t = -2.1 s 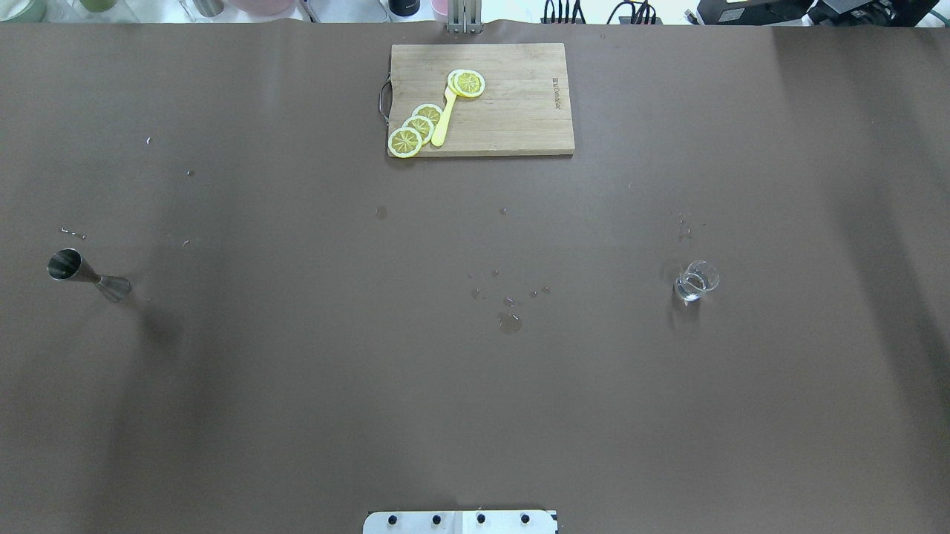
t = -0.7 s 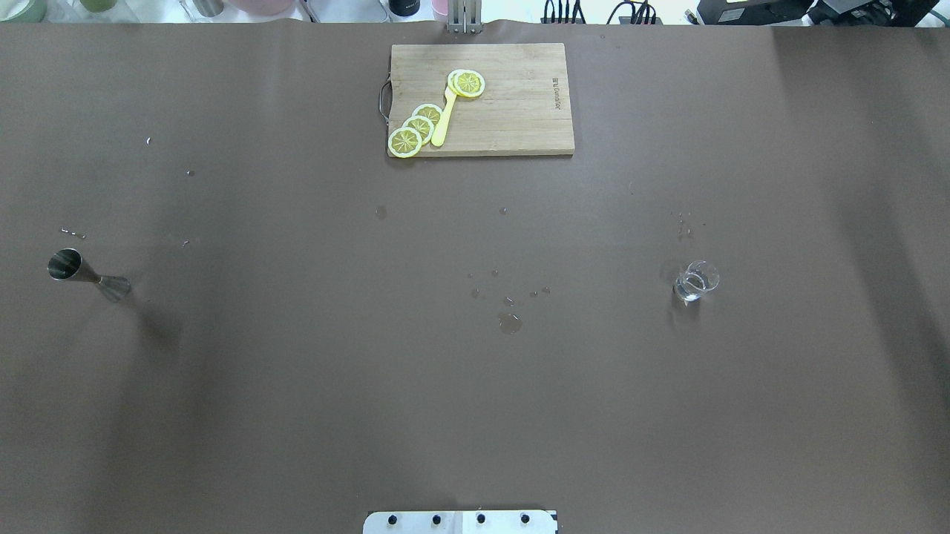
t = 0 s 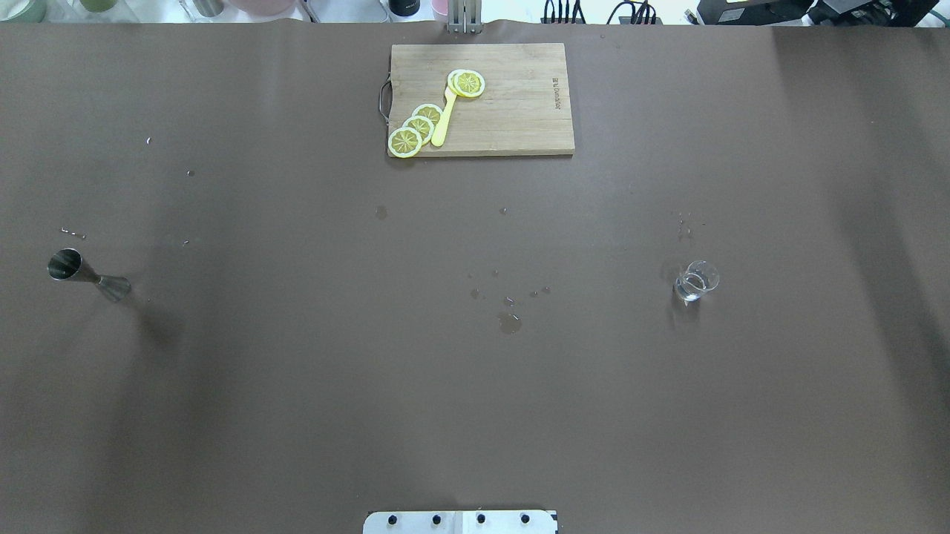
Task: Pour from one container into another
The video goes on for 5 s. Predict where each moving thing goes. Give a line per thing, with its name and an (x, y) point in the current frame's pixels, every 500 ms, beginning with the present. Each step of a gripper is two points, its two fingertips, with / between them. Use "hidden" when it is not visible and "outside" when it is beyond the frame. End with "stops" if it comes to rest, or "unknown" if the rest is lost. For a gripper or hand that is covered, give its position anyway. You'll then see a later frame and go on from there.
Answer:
robot's right gripper: outside outside outside outside outside outside outside outside (935, 153)/outside (888, 142)/(945, 137) (818, 152)/(865, 144)

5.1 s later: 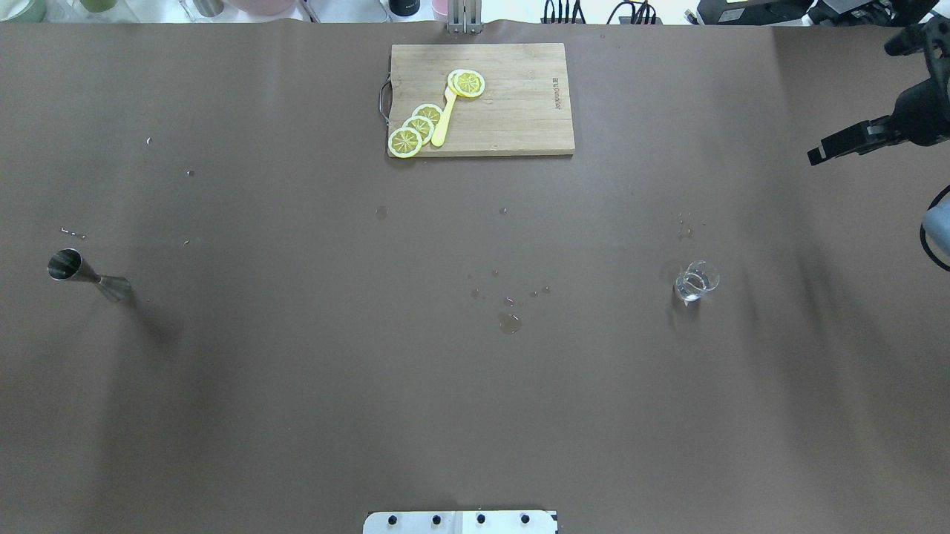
robot's left gripper: outside outside outside outside outside outside outside outside outside/(42, 112) (32, 61)/(76, 116) (39, 31)/(93, 92)
robot's right gripper: (804, 163)/(847, 152) (774, 219)/(801, 194) (777, 246)/(792, 211) (777, 267)/(783, 221) (766, 285)/(763, 235) (758, 296)/(750, 244) (746, 295)/(735, 243) (726, 287)/(716, 235) (711, 301)/(698, 251) (704, 303)/(691, 252) (698, 308)/(684, 258)

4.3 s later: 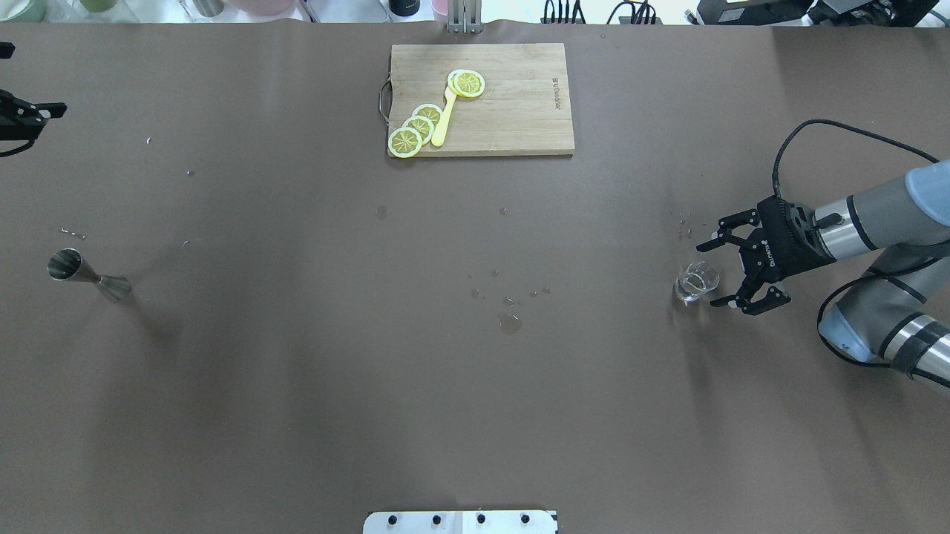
small clear glass cup: (696, 280) (696, 280) (696, 280) (697, 280) (698, 277) (703, 267) (715, 242) (727, 217) (724, 201) (719, 187) (714, 173)
robot's left gripper: (14, 54)/(61, 109) (38, 40)/(87, 99) (50, 23)/(112, 81) (105, 60)/(174, 98) (142, 139)/(212, 164) (118, 223)/(189, 241) (64, 274)/(137, 287) (22, 316)/(92, 331) outside/(56, 342) (5, 338)/(62, 351) (24, 332)/(78, 342)
robot's right gripper: (707, 304)/(694, 253) (700, 305)/(686, 255) (696, 311)/(683, 261) (694, 311)/(682, 265) (687, 299)/(680, 271) (693, 287)/(687, 260) (706, 266)/(701, 240) (717, 236)/(712, 209) (708, 203)/(704, 175) (710, 188)/(706, 160) (699, 193)/(696, 165)

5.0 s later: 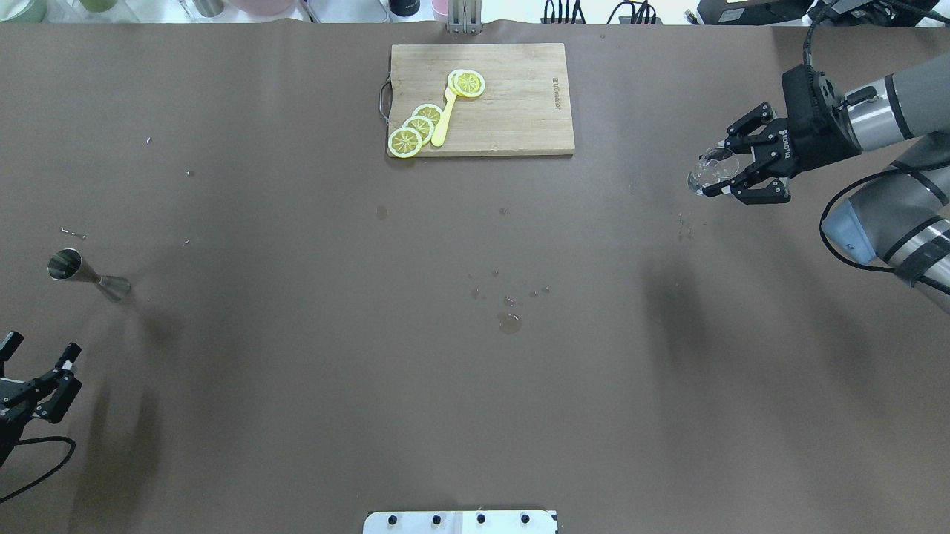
steel jigger: (89, 274) (89, 274) (89, 274) (89, 274) (90, 274) (107, 269) (151, 250) (223, 217) (296, 176) (369, 127) (437, 102)
small clear glass cup: (714, 174) (708, 168) (702, 162) (690, 159) (678, 161) (671, 163) (667, 165) (670, 157) (673, 151) (675, 147) (658, 157)
robot's left gripper: (22, 332)/(77, 344) (39, 306)/(90, 312) (59, 289)/(107, 293) (74, 266)/(120, 267) (81, 262)/(117, 262) (104, 258)/(118, 258) (158, 240)/(171, 241) (219, 204)/(232, 206) (309, 170)/(322, 172) (370, 117)/(383, 122) (433, 96)/(446, 101)
robot's right gripper: (699, 193)/(696, 165) (693, 185)/(691, 157) (689, 181)/(687, 152) (678, 180)/(677, 152) (661, 182)/(661, 153) (657, 184)/(658, 155) (654, 187)/(655, 157) (656, 181)/(657, 151) (658, 177)/(660, 147) (661, 173)/(664, 143) (646, 183)/(649, 153)

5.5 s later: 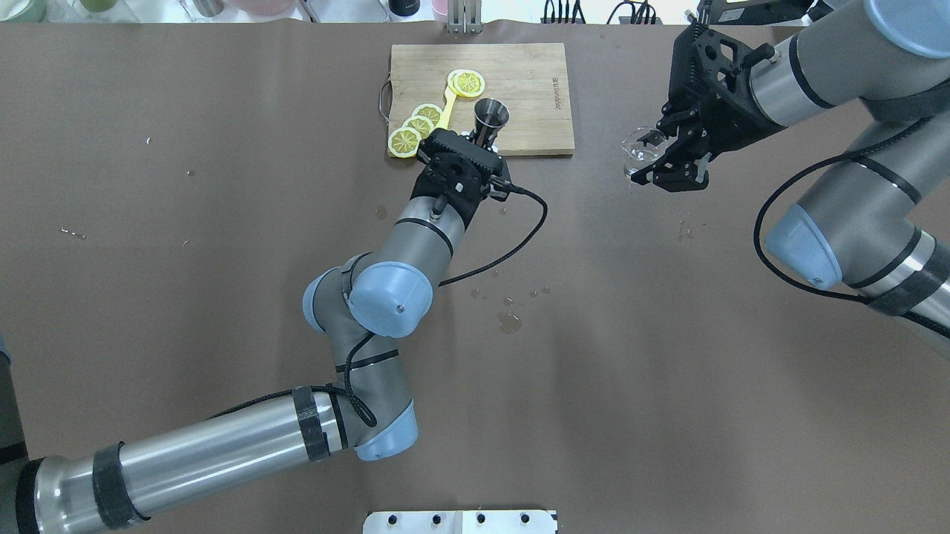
steel jigger: (487, 132) (511, 163) stops
small clear glass cup: (644, 153) (646, 151) (631, 175) (625, 180) (608, 155) (591, 134) (573, 113) (565, 119) (564, 123) stops
robot's left gripper: (481, 129)/(493, 136) (507, 161)/(519, 169) stops
robot's right gripper: (631, 181)/(635, 151) (633, 183)/(636, 150) (622, 209)/(623, 176) (621, 213)/(621, 180) (609, 192)/(609, 159) (592, 157)/(592, 126) (577, 146)/(577, 115) (570, 150)/(571, 120) (571, 157)/(571, 127) (573, 160)/(570, 129) (576, 164)/(572, 133)

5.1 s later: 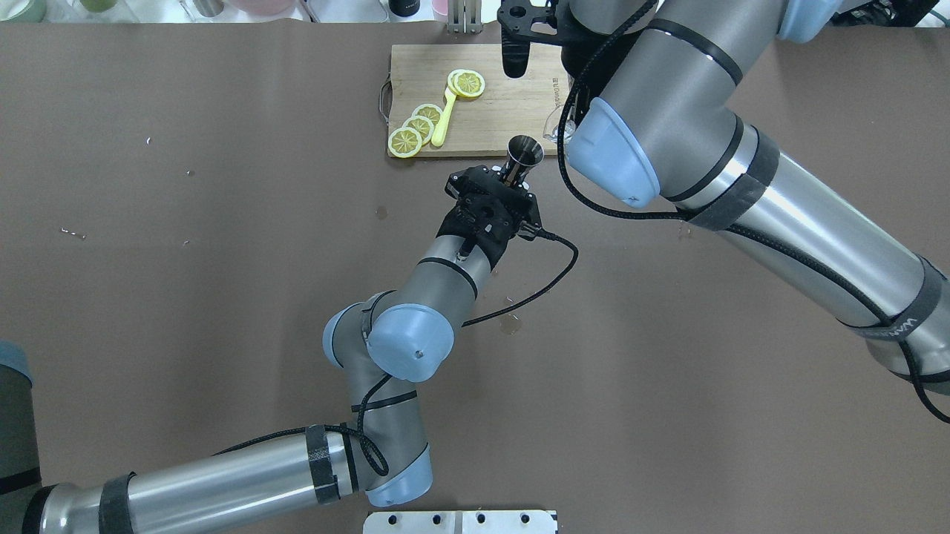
robot's right gripper: (575, 162)/(571, 132) (564, 151)/(560, 122) (564, 151)/(559, 123) (570, 153)/(563, 125) (568, 160)/(561, 132) (568, 165)/(560, 137) (568, 168)/(560, 141) (572, 166)/(562, 140) (565, 162)/(554, 136) (566, 145)/(556, 118) (612, 140)/(601, 111)

